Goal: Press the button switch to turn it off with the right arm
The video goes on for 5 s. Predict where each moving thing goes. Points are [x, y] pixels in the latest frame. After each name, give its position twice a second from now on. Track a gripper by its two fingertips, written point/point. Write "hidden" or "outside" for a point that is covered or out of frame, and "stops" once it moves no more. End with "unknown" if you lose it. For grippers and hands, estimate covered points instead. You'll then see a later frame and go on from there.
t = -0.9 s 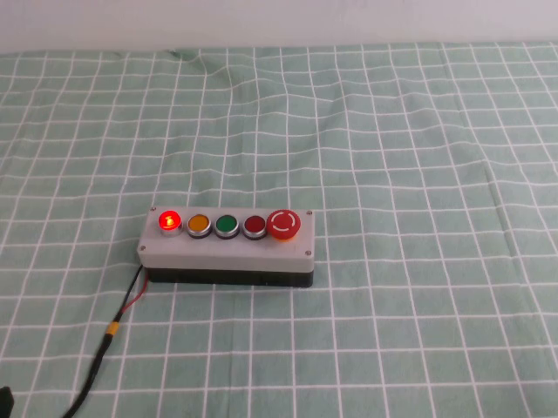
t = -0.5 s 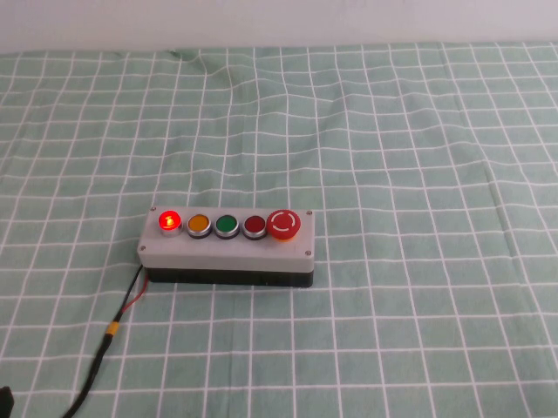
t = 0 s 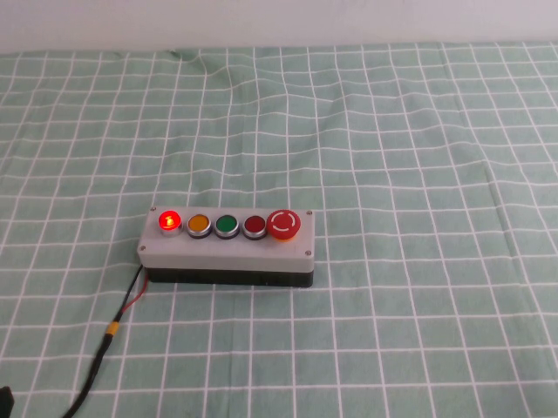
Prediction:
right gripper: outside outside outside outside outside [415, 193]/[412, 180] [364, 198]/[360, 186] [280, 206]/[274, 196] [195, 214]/[188, 206] [183, 124]/[172, 112] [323, 128]/[308, 109]

